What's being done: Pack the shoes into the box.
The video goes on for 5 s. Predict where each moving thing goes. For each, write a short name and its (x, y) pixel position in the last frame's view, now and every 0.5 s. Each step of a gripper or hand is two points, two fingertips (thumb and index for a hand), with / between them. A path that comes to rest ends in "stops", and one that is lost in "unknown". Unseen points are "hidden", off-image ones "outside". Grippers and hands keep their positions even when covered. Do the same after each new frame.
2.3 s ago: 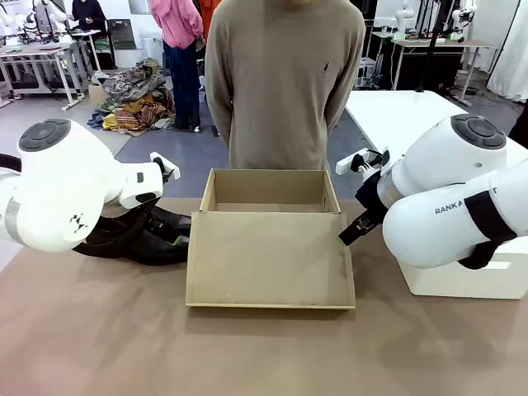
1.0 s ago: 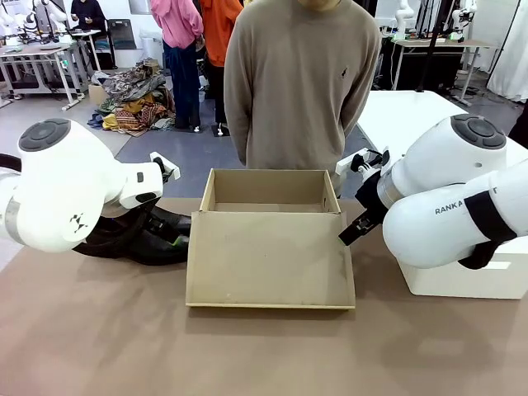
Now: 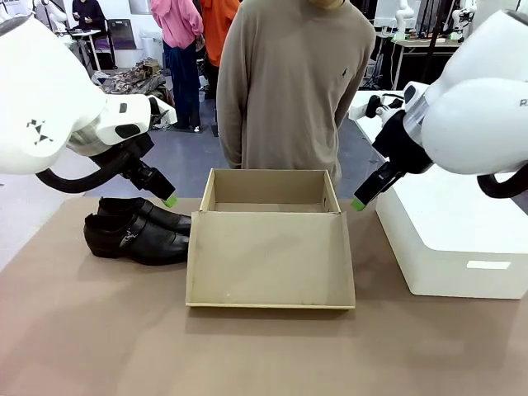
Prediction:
white tissue paper: (472, 215) (472, 215) (472, 215) (472, 215) (472, 215) (472, 215) (472, 215) (473, 215) (469, 178) (419, 156) (339, 161)
hand on the left: outside outside outside outside outside outside outside outside (254, 167)/(249, 178) (245, 160)/(241, 170) (230, 148)/(226, 157)
hand on the right: outside outside outside outside outside (474, 218)/(519, 204) (497, 224)/(524, 209) (503, 232)/(518, 217) (475, 146)/(490, 134) (422, 95)/(433, 89) (360, 110)/(364, 110)
robot's left gripper: (172, 202)/(146, 185) (171, 195)/(150, 174) (165, 183)/(159, 158) (149, 182)/(147, 156) (149, 181)/(145, 156) (149, 182)/(145, 157) (125, 190)/(129, 162) (93, 194)/(110, 166) (89, 193)/(107, 167) (90, 192)/(108, 166) (86, 184)/(105, 161)
robot's right gripper: (382, 186)/(356, 206) (389, 174)/(367, 195) (397, 164)/(387, 187) (407, 159)/(404, 182) (414, 158)/(410, 181) stops

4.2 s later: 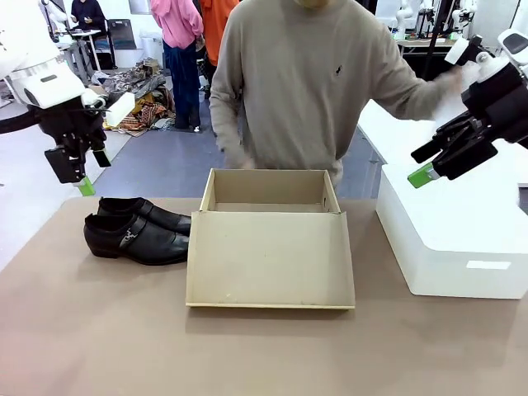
white tissue paper: (466, 153) (387, 158) (307, 163) (252, 183) (254, 214) (256, 223) (260, 231) (267, 231) (271, 231) stops
hand on the left: (254, 167)/(249, 178) (239, 155)/(235, 165) (224, 143)/(221, 152) (215, 146)/(213, 155) (226, 175)/(224, 184) (240, 181)/(231, 200) (271, 212)/(262, 237) (282, 215)/(271, 243) (282, 215)/(269, 244) (265, 211)/(251, 238) (259, 219)/(244, 251)
hand on the right: (459, 86)/(474, 76) (397, 101)/(406, 97) (335, 116)/(337, 119) (300, 134)/(296, 144) (287, 134)/(283, 145) (267, 141)/(263, 152) (269, 160)/(268, 167) (286, 150)/(291, 157) (290, 159)/(298, 167) (275, 196)/(283, 207) (267, 199)/(276, 221)
robot's left gripper: (90, 192)/(107, 166) (89, 190)/(107, 165) (86, 182)/(103, 161) (99, 185)/(113, 167) (104, 186)/(118, 169) (105, 187)/(119, 170) (111, 186)/(122, 170) (120, 188)/(128, 172) (122, 195)/(131, 181) (123, 201)/(133, 187) (125, 204)/(134, 190)

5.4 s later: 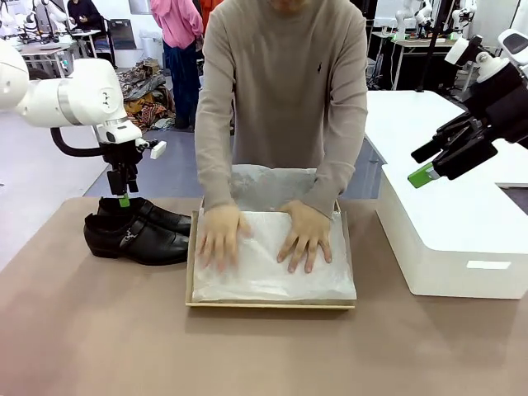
black leather shoe: (150, 219) (150, 219) (150, 219) (150, 219) (150, 219) (144, 214) (127, 197) (119, 185) (118, 184) (119, 177) (122, 164)
hand on the left: (251, 235)/(235, 266) (248, 182)/(246, 193) (257, 174)/(257, 184) (261, 166)/(252, 180) (259, 129)/(250, 139) outside outside outside outside outside outside
hand on the right: (278, 210)/(279, 261) (287, 173)/(288, 184) (290, 176)/(287, 186) (293, 177)/(290, 188) (302, 146)/(313, 151) outside outside (334, 186)/(337, 195) (335, 192)/(338, 201) stops
robot's left gripper: (126, 205)/(136, 192) (129, 211)/(138, 199) (128, 213)/(137, 201) (128, 214)/(133, 208) (129, 212)/(129, 212) (126, 209)/(127, 209) (107, 188)/(108, 188) (98, 175)/(98, 175) (99, 176)/(100, 176) (101, 171)/(101, 171) (103, 156)/(103, 155)

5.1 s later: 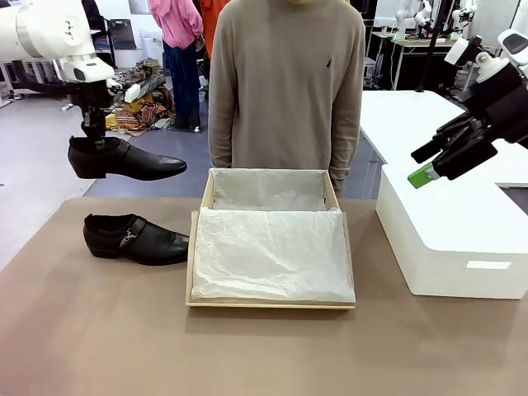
black leather shoe: (123, 161) (130, 157) (131, 157) (153, 146) (190, 141) (203, 147) (216, 151) (228, 156) (261, 167) (266, 177) (265, 186)
hand on the left: outside (227, 177)/(221, 191) (226, 177)/(220, 191) (233, 169)/(229, 181) outside outside outside outside outside outside outside
hand on the right: (335, 196)/(337, 204) (343, 199)/(347, 208) (343, 202)/(348, 211) (336, 191)/(342, 200) outside outside outside outside outside outside outside
robot's left gripper: (104, 153)/(104, 153) (114, 144)/(115, 144) (113, 148)/(113, 148) (132, 138)/(133, 137) (168, 132)/(168, 132) (193, 140)/(193, 139) (194, 142)/(194, 141) (208, 145)/(208, 145) (241, 158)/(241, 158) (245, 167)/(245, 167) (242, 178)/(242, 177)

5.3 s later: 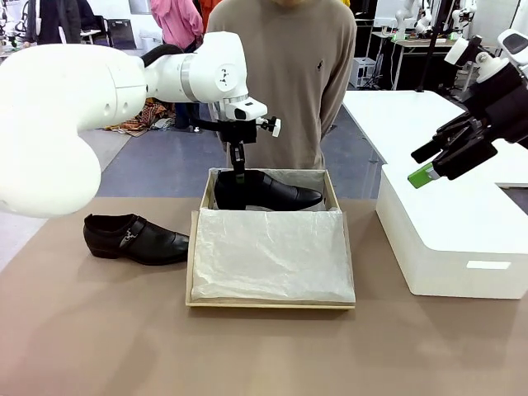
black leather shoe: (265, 192) (264, 200) (261, 209) (261, 211) (261, 211) (261, 212) (261, 212) (261, 212) (261, 212) (261, 212) (264, 205)
hand on the left: outside outside outside outside outside outside (213, 190)/(207, 200) (219, 178)/(209, 188) (229, 159)/(216, 168) (236, 173)/(231, 182) (240, 195)/(239, 205)
hand on the right: outside outside outside outside outside outside (359, 199)/(365, 206) (354, 192)/(359, 201) (338, 172)/(343, 183) (299, 168)/(303, 178) (280, 205)/(281, 215)
robot's left gripper: (242, 184)/(242, 184) (242, 193)/(242, 193) (242, 195)/(241, 192) (242, 185)/(241, 176) (233, 164)/(232, 153) (238, 169)/(237, 157) (237, 167)/(236, 156) (204, 156)/(207, 142) (146, 172)/(155, 154) (132, 186)/(144, 168) (134, 184)/(145, 165)

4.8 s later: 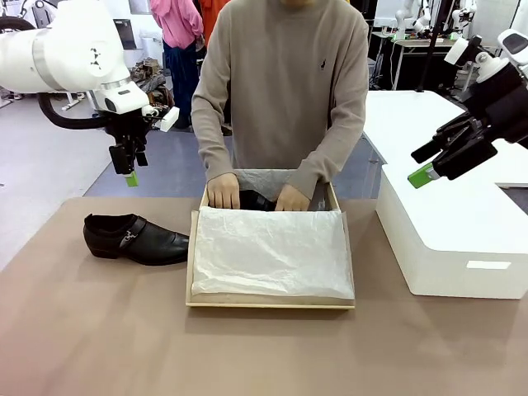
black leather shoe: (262, 211) (267, 195) (268, 197) (267, 200) stops
hand on the left: (238, 208)/(234, 218) (243, 177)/(246, 185) (225, 161)/(217, 174) (215, 149)/(203, 161) (223, 138)/(215, 149) (230, 156)/(218, 165) (244, 178)/(235, 197) (252, 191)/(245, 211) (253, 205)/(240, 215) (256, 204)/(240, 215) (263, 120)/(260, 138)
hand on the right: (276, 210)/(280, 219) (286, 197)/(282, 209) (284, 192)/(280, 204) (282, 186)/(281, 202) (283, 176)/(286, 197) (304, 158)/(298, 175) (310, 169)/(317, 177) (294, 185)/(311, 196) (275, 187)/(285, 211) (273, 185)/(285, 210) (295, 125)/(298, 148)
robot's left gripper: (134, 184)/(145, 166) (134, 184)/(145, 165) (118, 191)/(128, 172) (116, 208)/(126, 190) (116, 212)/(125, 194) (116, 213)/(126, 194) (117, 222)/(127, 204) (116, 226)/(127, 208) (118, 229)/(129, 213) (118, 232)/(130, 216) (119, 234)/(130, 220)

